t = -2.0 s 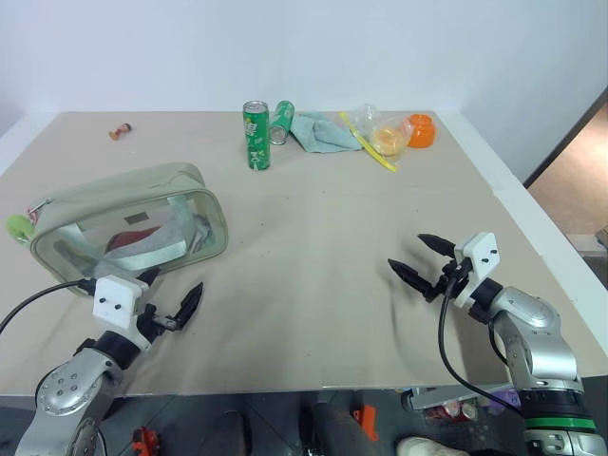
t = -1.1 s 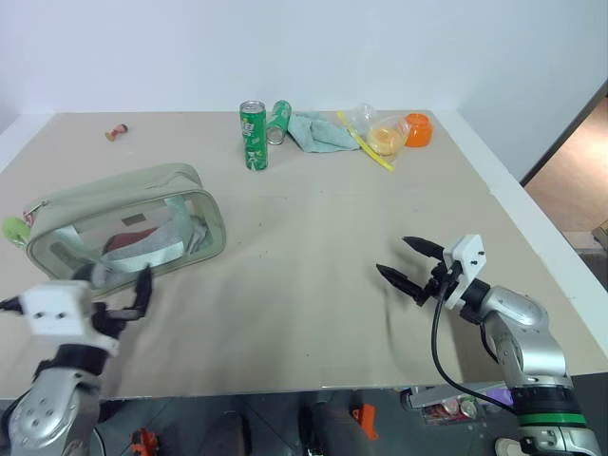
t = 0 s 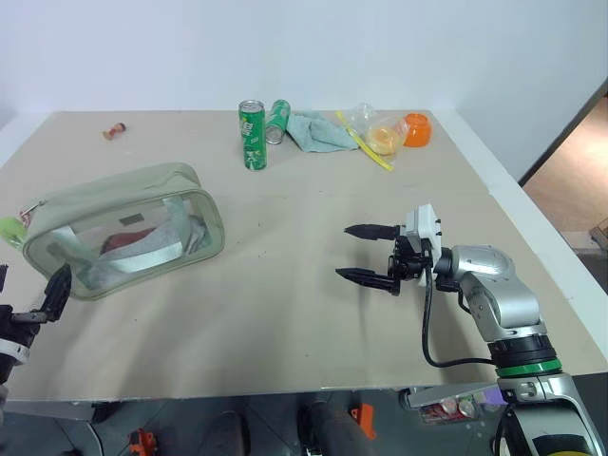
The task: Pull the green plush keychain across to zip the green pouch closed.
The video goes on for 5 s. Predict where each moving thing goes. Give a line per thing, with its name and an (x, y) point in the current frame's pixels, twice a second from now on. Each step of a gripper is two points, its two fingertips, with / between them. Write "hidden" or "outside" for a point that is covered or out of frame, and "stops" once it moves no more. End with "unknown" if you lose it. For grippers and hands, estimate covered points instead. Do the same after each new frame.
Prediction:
green pouch with clear window: (126, 229) (126, 229) (130, 229) (217, 206) (271, 209) (295, 225) (295, 231) (286, 231) (277, 232) stops
green plush keychain: (13, 232) (13, 232) (21, 230) (137, 224) (205, 232) (218, 235) (201, 230) (192, 224) (182, 218) (181, 216) (183, 213)
left gripper: (6, 265)/(68, 263) (28, 259)/(62, 256) (49, 256)/(61, 252) (166, 239)/(174, 240) (233, 245)/(240, 247) (244, 252)/(252, 256) (222, 250)/(230, 254) (197, 241)/(215, 255) (171, 232)/(201, 256) (162, 245)/(198, 269) (171, 243)/(207, 266)
right gripper: (344, 230)/(335, 270) (348, 233)/(336, 272) (351, 237)/(339, 276) (356, 234)/(343, 274) (364, 234)/(349, 273) (373, 239)/(357, 276) (389, 242)/(371, 277) (383, 235)/(364, 271) (376, 228)/(358, 264) (363, 212)/(348, 239) (354, 214)/(348, 220)

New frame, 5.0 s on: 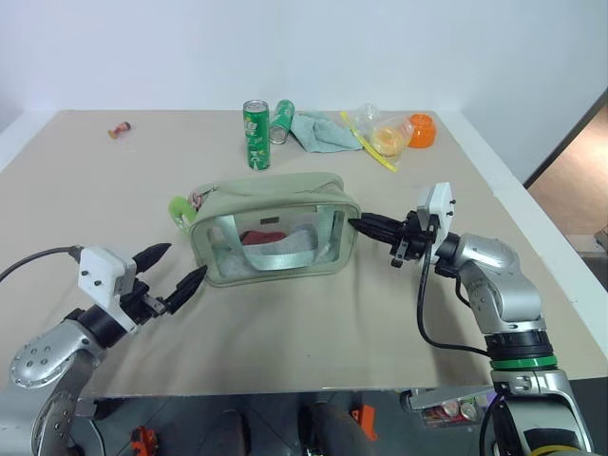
green pouch with clear window: (275, 229) (282, 232) (319, 235) (317, 235) (314, 235) (313, 235) (313, 235) (313, 235) (311, 235) stops
green plush keychain: (183, 213) (188, 217) (226, 218) (224, 217) (219, 212) (221, 205) (231, 152) (293, 185) (294, 221) (254, 246) (254, 245)
left gripper: (171, 243)/(207, 266) (176, 237)/(210, 260) (180, 232)/(212, 255) (204, 219)/(233, 239) (205, 193)/(236, 214) (218, 200)/(223, 204) (226, 145)/(233, 149) (287, 175)/(293, 183) (275, 151)/(285, 193) (233, 142)/(253, 192) (193, 184)/(222, 220)
right gripper: (354, 214)/(348, 220) (364, 223)/(357, 229) (401, 232)/(394, 237) (398, 234)/(391, 238) (394, 234)/(388, 238) (392, 233)/(386, 237) (392, 233)/(386, 237) (391, 233)/(385, 237) (391, 233)/(384, 239) (388, 233)/(381, 238) (386, 233)/(379, 239)

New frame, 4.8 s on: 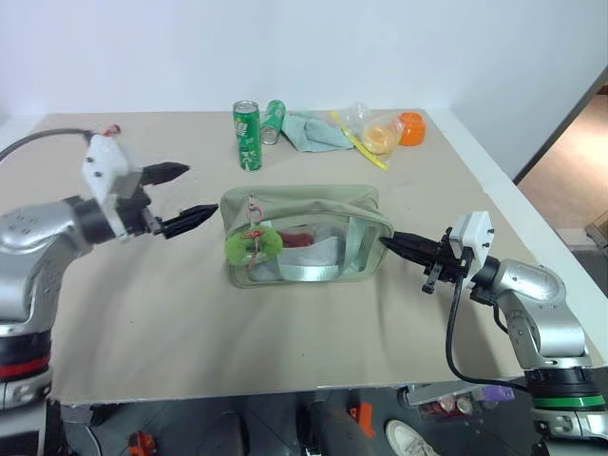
green plush keychain: (254, 245) (254, 245) (263, 242) (273, 238) (280, 236) (281, 235) (283, 235) (289, 240) stops
left gripper: (190, 167)/(219, 205) (198, 210)/(228, 243) (208, 209)/(236, 243) (218, 208)/(244, 242) (231, 216)/(251, 243) (237, 222)/(249, 237) (242, 229)/(249, 234) (248, 234)/(254, 240) stops
right gripper: (386, 233)/(379, 238) (386, 234)/(379, 239) (387, 234)/(380, 239) (387, 234)/(381, 239) (396, 230)/(386, 243) (411, 224)/(394, 248) (441, 196)/(415, 230) (358, 179)/(339, 224) (322, 182)/(307, 227) (317, 198)/(305, 234) (313, 214)/(303, 242)

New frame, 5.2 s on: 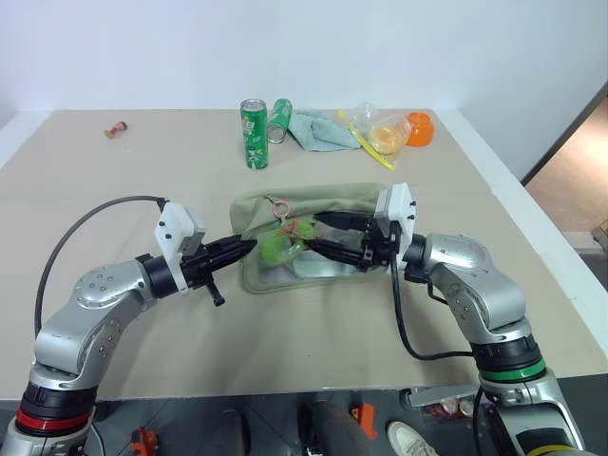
green plush keychain: (287, 241) (285, 240) (284, 242) (290, 211) (298, 192) (310, 192) (318, 185) (318, 184) (330, 185) (346, 180) (376, 182)
right gripper: (313, 216)/(303, 242) (307, 215)/(296, 240) (304, 223)/(296, 231) (316, 193)/(309, 202) (322, 166)/(315, 177) (332, 165)/(325, 176) (339, 157)/(331, 168) (340, 157)/(332, 168) (348, 156)/(341, 168) (363, 150)/(355, 161) (394, 155)/(386, 164)

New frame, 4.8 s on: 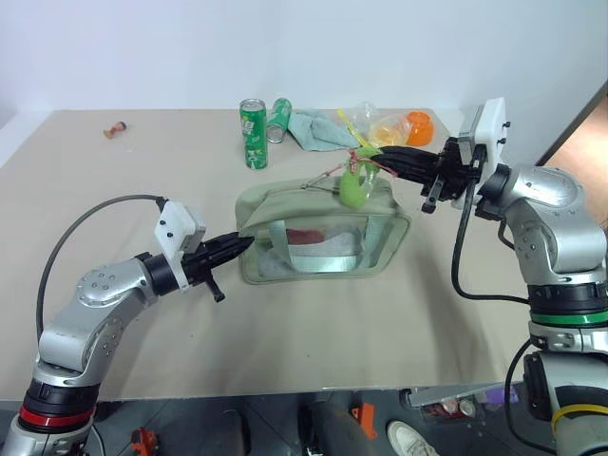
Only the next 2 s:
green plush keychain: (360, 177) (401, 189) (442, 201) (430, 225) (402, 253)
right gripper: (377, 148)/(370, 158) (419, 165)/(411, 173) (460, 181)/(453, 188) (446, 205)/(439, 214) (415, 227)/(408, 241)

